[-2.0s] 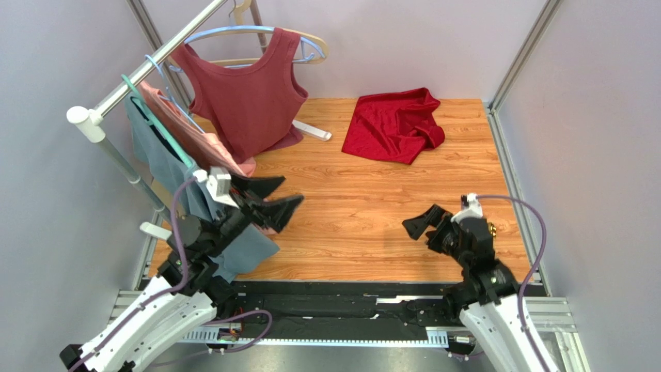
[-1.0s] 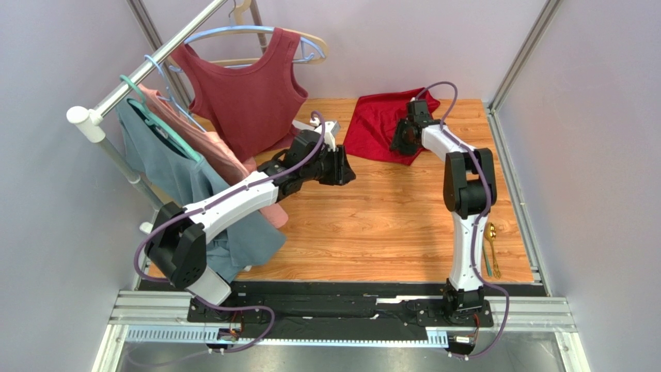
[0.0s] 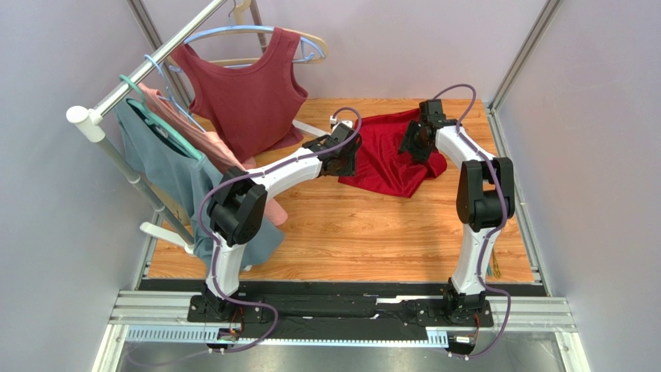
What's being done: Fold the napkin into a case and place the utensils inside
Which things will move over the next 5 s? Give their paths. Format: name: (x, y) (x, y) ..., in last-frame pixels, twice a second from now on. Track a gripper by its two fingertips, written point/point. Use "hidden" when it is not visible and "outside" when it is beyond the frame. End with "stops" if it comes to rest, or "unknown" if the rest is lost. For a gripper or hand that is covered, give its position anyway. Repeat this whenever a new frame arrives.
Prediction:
red cloth napkin: (390, 152) (390, 152) (390, 151) (391, 150) (398, 153) (409, 157) (425, 179) (401, 186) (400, 186) (398, 185) (391, 183)
robot's left gripper: (340, 171)/(351, 171) (335, 183)/(349, 183) (334, 176)/(348, 176) (337, 172)/(338, 172) (337, 162)/(337, 162) (310, 120)/(310, 120) (320, 155)/(320, 155) (322, 169)/(322, 169) (324, 169)/(324, 169) stops
robot's right gripper: (402, 153)/(413, 158) (401, 161)/(410, 166) (402, 159)/(406, 161) (404, 153)/(404, 153) (448, 104)/(448, 104) (504, 87)/(504, 87) (489, 80)/(491, 81) (436, 175)/(453, 184) (439, 228)/(449, 235) (432, 229)/(441, 234) (441, 219)/(441, 219)

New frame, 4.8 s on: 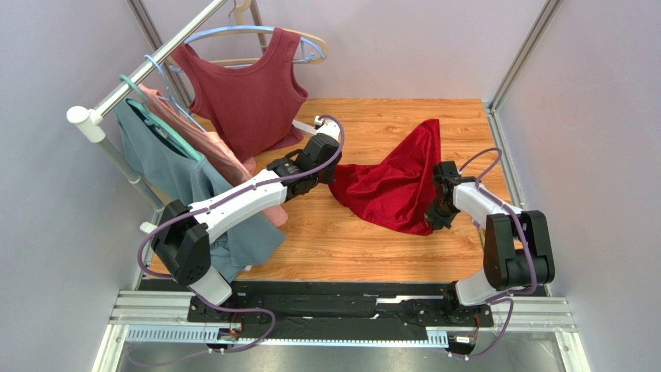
red cloth napkin: (397, 184) (384, 181) (415, 187) (393, 201) (390, 176) (389, 174) (389, 174) (390, 186) (392, 192) stops
robot's left gripper: (328, 169)/(328, 169) (327, 133)/(327, 133) (280, 115)/(280, 115) (339, 102)/(339, 102) (332, 102)/(353, 108) (343, 136)/(354, 139) (342, 193)/(352, 196) (332, 221)/(343, 225) (373, 202)/(381, 205) (378, 223)/(384, 226) (378, 223)/(384, 226)
robot's right gripper: (433, 228)/(433, 228) (478, 160)/(478, 160) (539, 180)/(539, 180) (486, 155)/(486, 155) (456, 127)/(470, 136) (426, 167)/(439, 172) (403, 205)/(415, 208) (405, 216)/(422, 221) (439, 150)/(456, 157) (440, 161)/(456, 167) (445, 148)/(460, 155)

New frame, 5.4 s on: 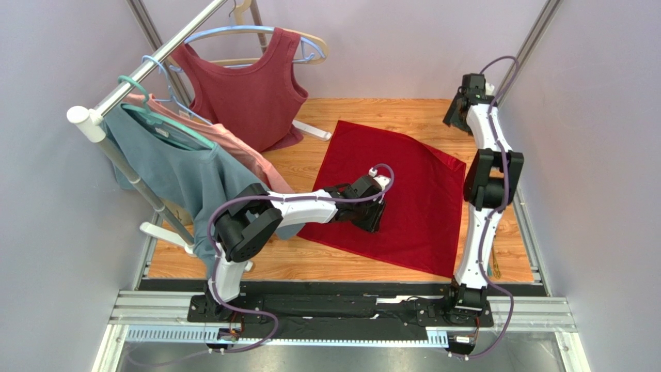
red cloth napkin: (387, 199) (388, 199) (389, 197) (387, 198) (383, 202) (383, 202) (383, 202) (385, 198) (388, 189) stops
robot's left gripper: (371, 226)/(378, 230) (376, 232)/(383, 235) (378, 232)/(383, 235) (376, 235)/(380, 237) (369, 221)/(376, 224) (354, 196)/(363, 198) (327, 203)/(340, 206) (340, 199)/(353, 201) (348, 176)/(361, 178) (360, 166)/(372, 167) (365, 162)/(377, 162)
robot's right gripper: (453, 127)/(470, 134) (443, 169)/(459, 176) (443, 162)/(459, 169) (455, 128)/(471, 134) (430, 165)/(447, 172) (418, 171)/(434, 178) (423, 204)/(440, 212) (419, 207)/(437, 215) (425, 189)/(442, 197) stops

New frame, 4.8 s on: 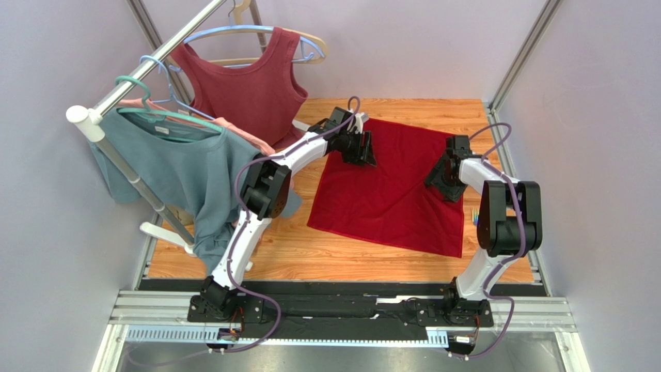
robot's left gripper: (365, 165)/(376, 165) (349, 165)/(364, 165) (350, 198)/(364, 201) (347, 199)/(361, 202) (333, 204)/(348, 207) (298, 212)/(319, 213) (297, 218)/(313, 216) (304, 215)/(306, 215) (321, 186)/(321, 186) (306, 128)/(306, 128) (305, 95)/(305, 95)
robot's right gripper: (429, 189)/(445, 200) (435, 191)/(455, 203) (451, 237)/(459, 246) (452, 249)/(460, 259) (452, 250)/(452, 251) (453, 248)/(453, 248) (450, 249)/(450, 249) (449, 249)/(449, 249) (467, 222)/(467, 222) (511, 204)/(511, 204) (515, 199)/(515, 199)

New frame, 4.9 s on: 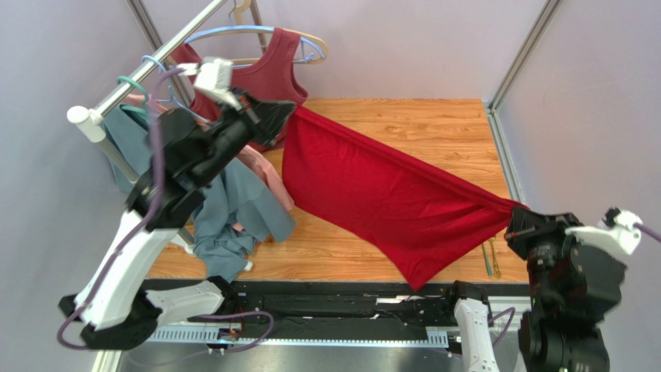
red cloth napkin: (390, 194) (393, 209) (386, 184) (383, 193) (382, 199) (384, 200) (384, 201) (385, 202) (383, 208) stops
robot's left gripper: (295, 102)/(295, 102) (341, 108)/(341, 108) (338, 113)/(338, 113) (316, 139)/(316, 139) (306, 177)/(306, 177) (309, 184)/(309, 184) (309, 191)/(309, 191) (310, 193)/(310, 193) (306, 199)/(306, 199) (307, 209)/(307, 209) (305, 212)/(305, 212)
robot's right gripper: (518, 206)/(518, 206) (478, 155)/(478, 155) (460, 151)/(460, 151) (452, 197)/(452, 197) (450, 220)/(450, 220) (450, 230)/(450, 230) (448, 237)/(448, 237) (448, 237)/(448, 237) (451, 239)/(451, 239) (451, 250)/(451, 250) (450, 253)/(450, 253)

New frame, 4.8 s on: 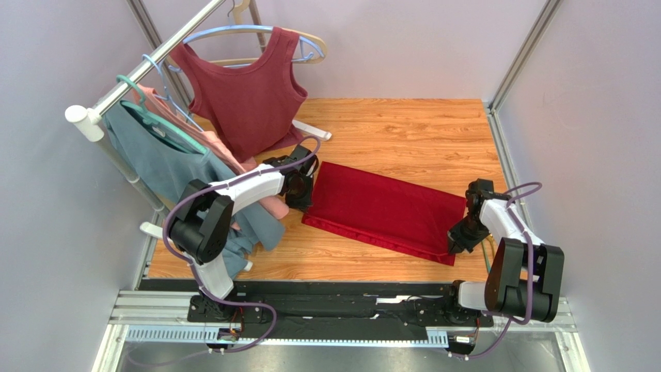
robot's left gripper: (306, 210)/(306, 210) (305, 212)/(305, 212) (307, 199)/(307, 199) (303, 213)/(303, 213) (303, 216)/(303, 216) (303, 212)/(303, 212) (305, 203)/(310, 204) (329, 212)/(329, 212) (336, 208)/(336, 208) (337, 207)/(337, 207) (383, 197)/(383, 197)
robot's right gripper: (451, 253)/(451, 253) (450, 247)/(450, 247) (457, 238)/(457, 238) (451, 258)/(451, 258) (446, 263)/(446, 263) (445, 255)/(445, 255) (444, 227)/(460, 244) (445, 217)/(458, 227) (446, 221)/(457, 228) (446, 216)/(446, 216) (454, 208)/(454, 208)

